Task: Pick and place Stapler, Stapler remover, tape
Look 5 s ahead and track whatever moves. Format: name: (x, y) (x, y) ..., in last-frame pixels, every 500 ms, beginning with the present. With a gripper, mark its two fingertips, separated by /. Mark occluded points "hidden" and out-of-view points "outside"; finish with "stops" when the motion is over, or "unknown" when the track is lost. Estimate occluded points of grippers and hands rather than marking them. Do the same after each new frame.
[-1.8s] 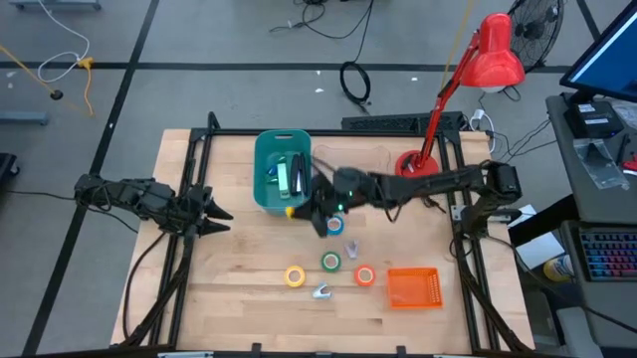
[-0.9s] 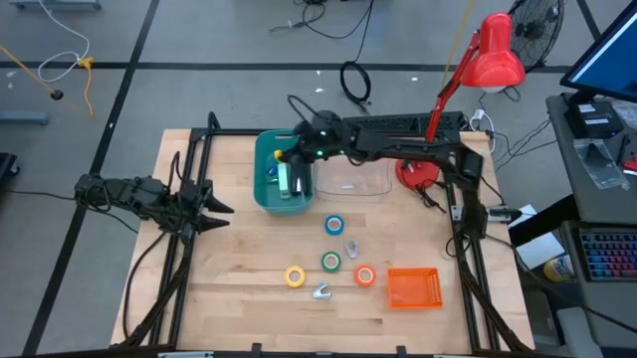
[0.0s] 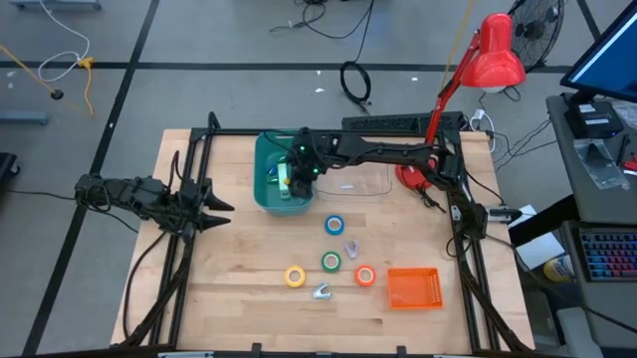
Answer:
small yellow stapler: (288, 182) (292, 185) (294, 190) (293, 192) (292, 204) stops
robot's right gripper: (289, 184)/(289, 182) (293, 186)/(294, 184) (296, 193)/(296, 190) (294, 195)/(295, 190) (294, 196)/(295, 189) (290, 189)/(290, 181) (334, 219)/(334, 218) (362, 243)/(363, 240) (357, 248)/(364, 243) (353, 242)/(359, 238) (353, 244)/(360, 241)

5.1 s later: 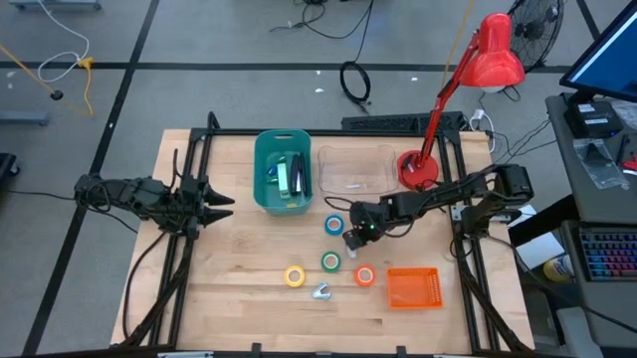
lavender staple remover: (351, 250) (351, 250) (351, 250) (352, 249) (359, 252) (373, 262) (408, 279) (422, 285) (418, 288) stops
robot's right gripper: (353, 244)/(359, 241) (355, 245)/(362, 243) (354, 244)/(361, 242) (355, 242)/(357, 241) (356, 241)/(356, 241) (356, 238)/(356, 238) (413, 274)/(413, 274) (426, 277)/(426, 277) (422, 277)/(422, 277) stops

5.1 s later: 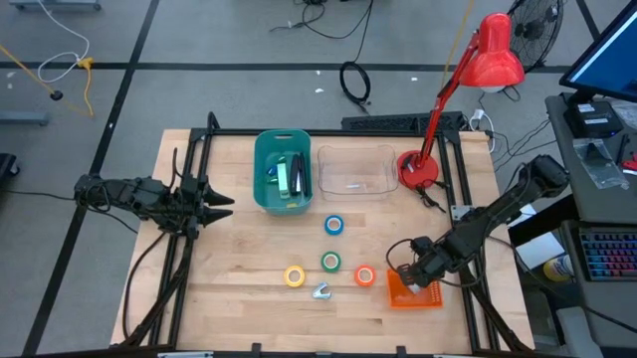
robot's right gripper: (418, 281)/(421, 280) (393, 281)/(394, 281) (371, 256)/(371, 256) (369, 243)/(369, 243) (343, 277)/(343, 277) (330, 275)/(330, 274) (321, 276)/(321, 276) (322, 280)/(320, 276) (319, 283)/(317, 276) (323, 288)/(320, 282) (321, 290)/(318, 284)

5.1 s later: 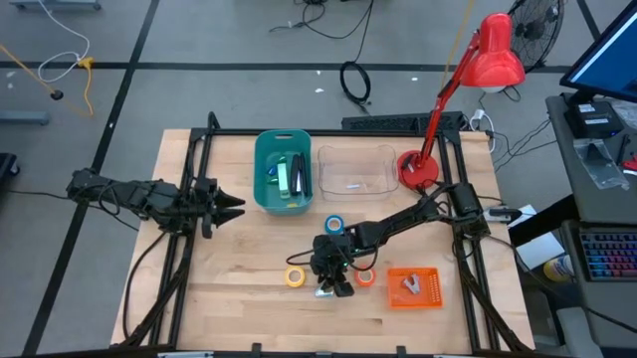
light blue staple remover: (323, 291) (323, 291) (324, 292) (322, 290) (336, 286) (370, 284) (391, 286) (401, 287) (399, 285) stops
robot's right gripper: (321, 289)/(319, 284) (322, 290)/(320, 285) (321, 288)/(320, 287) (320, 288)/(320, 287) (322, 278)/(322, 278) (374, 280)/(374, 280) (399, 284)/(399, 284) (406, 281)/(406, 281) (402, 277)/(403, 277) (401, 279)/(404, 276) (369, 278)/(369, 275)

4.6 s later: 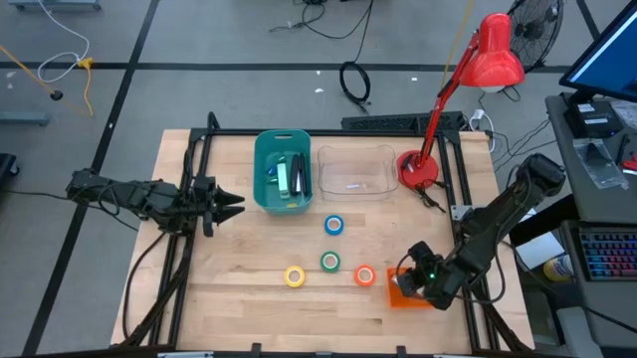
orange tape roll: (364, 275) (364, 275) (364, 275) (364, 275) (364, 275) (364, 275) (364, 275) (357, 274) (341, 240) (341, 180) (356, 155)
robot's right gripper: (399, 280)/(403, 278) (363, 272)/(363, 269) (369, 265)/(369, 264) (373, 269)/(373, 267) (364, 265)/(364, 262) (364, 272)/(365, 261) (365, 273)/(366, 265) (359, 269)/(360, 267) (340, 250)/(340, 248) (338, 163)/(339, 161) (357, 144)/(358, 143)

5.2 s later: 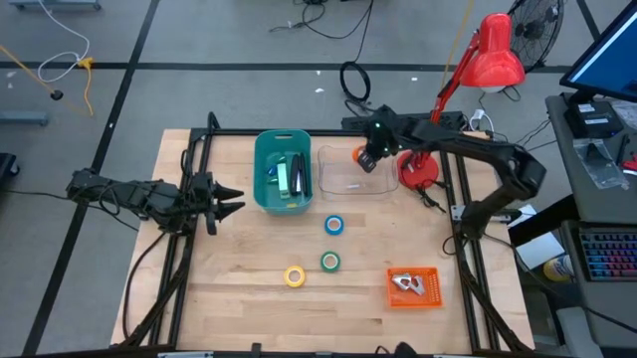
orange tape roll: (362, 155) (362, 173) (364, 176) (366, 179) (368, 181) (368, 182) (366, 182) (365, 183) hidden hidden (365, 183)
robot's right gripper: (363, 152)/(365, 151) (363, 169)/(364, 168) (360, 174)/(361, 173) (363, 173)/(363, 171) (368, 177)/(369, 174) (369, 175)/(371, 170) (367, 174)/(369, 168) (338, 172)/(338, 169) (326, 212)/(326, 212) (330, 230)/(329, 228) (333, 242)/(330, 234)

